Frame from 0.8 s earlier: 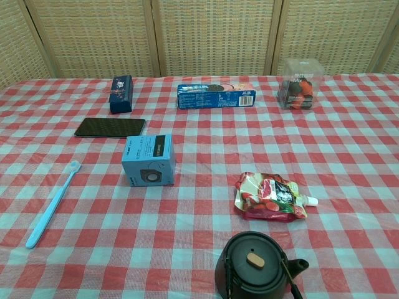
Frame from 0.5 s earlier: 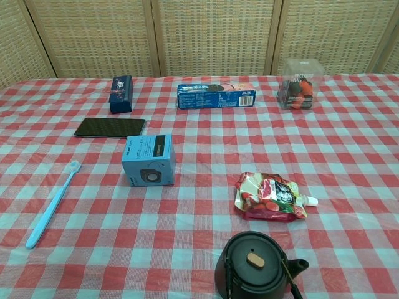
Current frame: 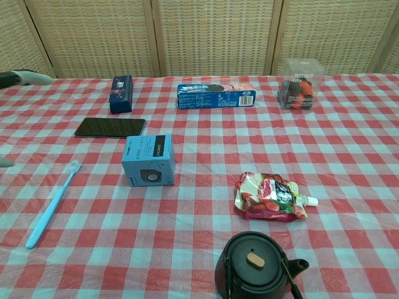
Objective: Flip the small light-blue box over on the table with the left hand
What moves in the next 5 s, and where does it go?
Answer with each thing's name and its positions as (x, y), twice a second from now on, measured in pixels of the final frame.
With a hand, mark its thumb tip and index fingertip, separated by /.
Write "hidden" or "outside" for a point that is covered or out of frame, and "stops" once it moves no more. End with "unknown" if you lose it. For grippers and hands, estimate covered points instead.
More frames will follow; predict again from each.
small light-blue box: (149, 160) (149, 160) (147, 163) (137, 149) (135, 166) (133, 176) (133, 169) (132, 169) (127, 166) (120, 176) (125, 186)
five-fingered robot hand: (14, 163)/(52, 81) (135, 168)/(168, 103) (147, 169)/(166, 135) (134, 151)/(156, 118) (133, 162)/(163, 122) (133, 162)/(167, 114) (124, 168)/(162, 111) (124, 179)/(152, 133) (123, 169)/(147, 136) (114, 172)/(147, 148) (121, 181)/(149, 161)

